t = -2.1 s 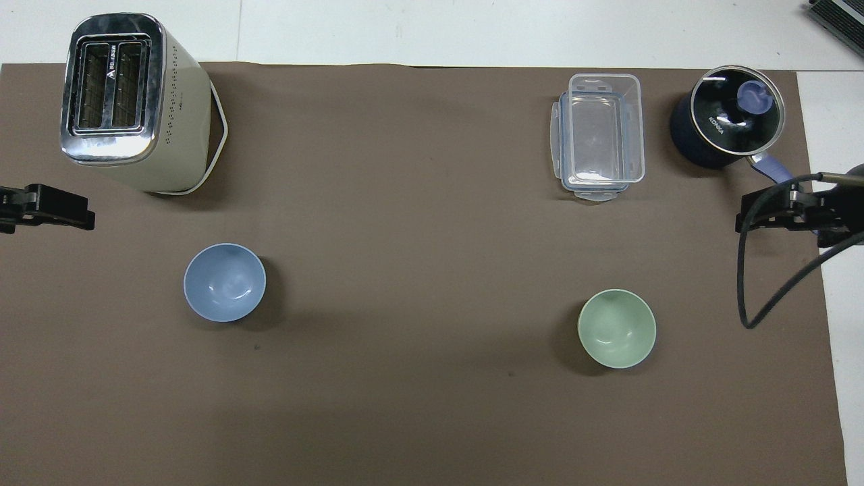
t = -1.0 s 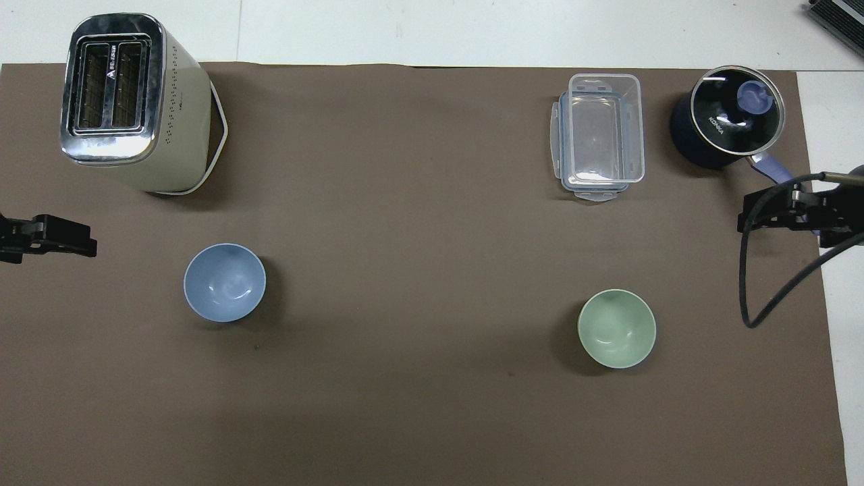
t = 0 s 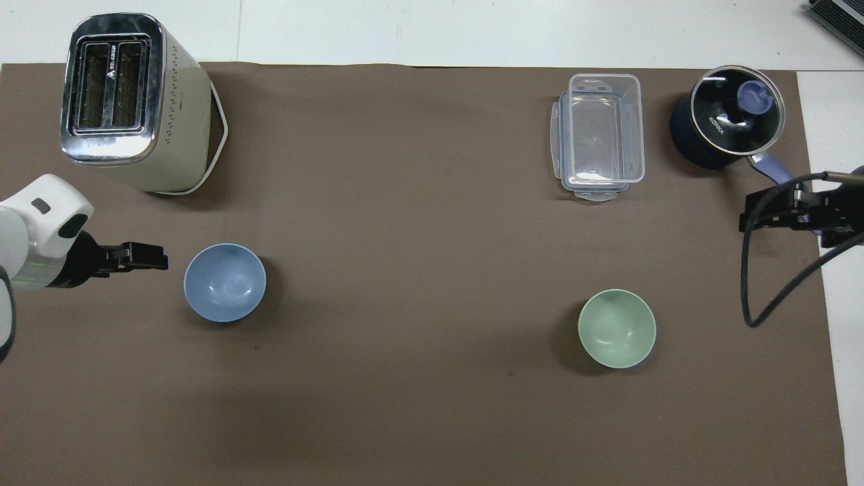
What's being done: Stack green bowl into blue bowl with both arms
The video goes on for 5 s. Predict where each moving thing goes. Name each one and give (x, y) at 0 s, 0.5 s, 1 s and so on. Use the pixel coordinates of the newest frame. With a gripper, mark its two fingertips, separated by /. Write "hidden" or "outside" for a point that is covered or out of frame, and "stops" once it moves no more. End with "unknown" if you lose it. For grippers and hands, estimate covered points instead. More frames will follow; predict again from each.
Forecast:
blue bowl: (224, 282) (224, 282) (226, 282) (236, 283) (236, 279) (242, 271) (263, 270) (322, 283) (385, 317) (414, 343) (416, 348)
robot's left gripper: (158, 259)/(103, 267) (196, 272)/(146, 279) (226, 282)/(179, 288) (219, 288)/(202, 291) (206, 279)/(204, 279) (182, 266)/(180, 266) (208, 267)/(206, 267) (287, 281)/(284, 281) (358, 315)/(356, 315) (388, 348)/(378, 349) (367, 287)/(320, 302)

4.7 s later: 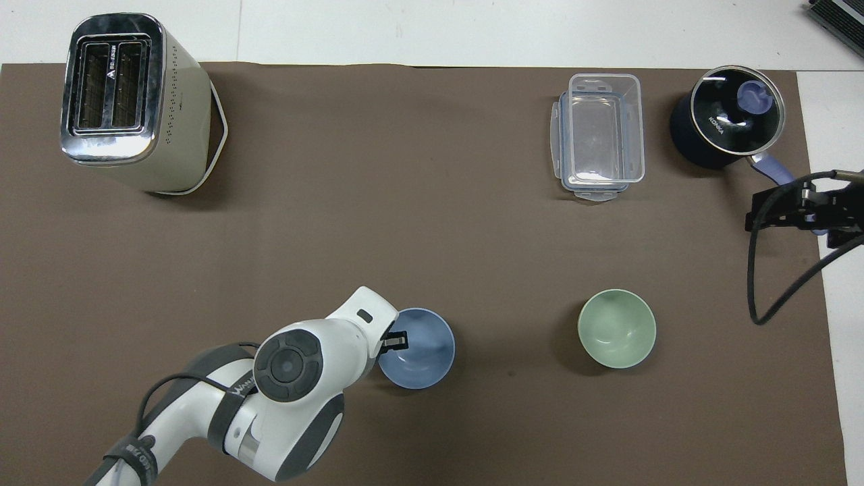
green bowl: (617, 328) (617, 328) (617, 328) (617, 328) (617, 328) (617, 328) (614, 327) (591, 327) (525, 332) (454, 343) (430, 345)
robot's left gripper: (392, 333)/(364, 337) (339, 259)/(291, 279) (234, 223)/(181, 233) (136, 212)/(72, 213) (90, 207)/(15, 205) stops
robot's right gripper: (831, 237)/(752, 222) (834, 237)/(755, 222) (816, 260)/(743, 247) (768, 294)/(706, 288) (693, 318)/(643, 317) (674, 321)/(628, 323) (652, 323)/(633, 323) (632, 323)/(630, 323) (562, 326)/(559, 327) (489, 340)/(486, 340) (469, 341)/(467, 341)

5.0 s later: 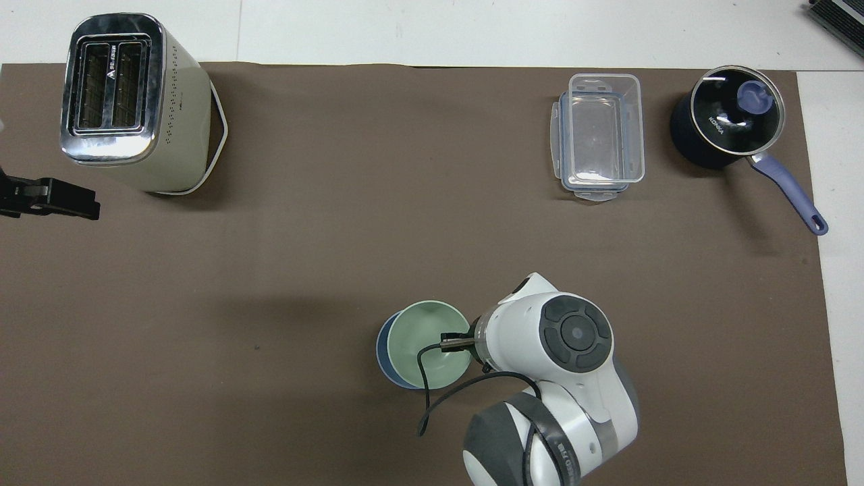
robot's right gripper: (469, 341)/(467, 341) (461, 349)/(459, 349) (454, 344)/(452, 345) (460, 344)/(445, 344) (468, 330)/(442, 330) (604, 295)/(553, 293) (766, 238)/(694, 232) (822, 213)/(742, 204) (834, 211)/(754, 200) (830, 220)/(750, 209) (829, 227)/(748, 218)

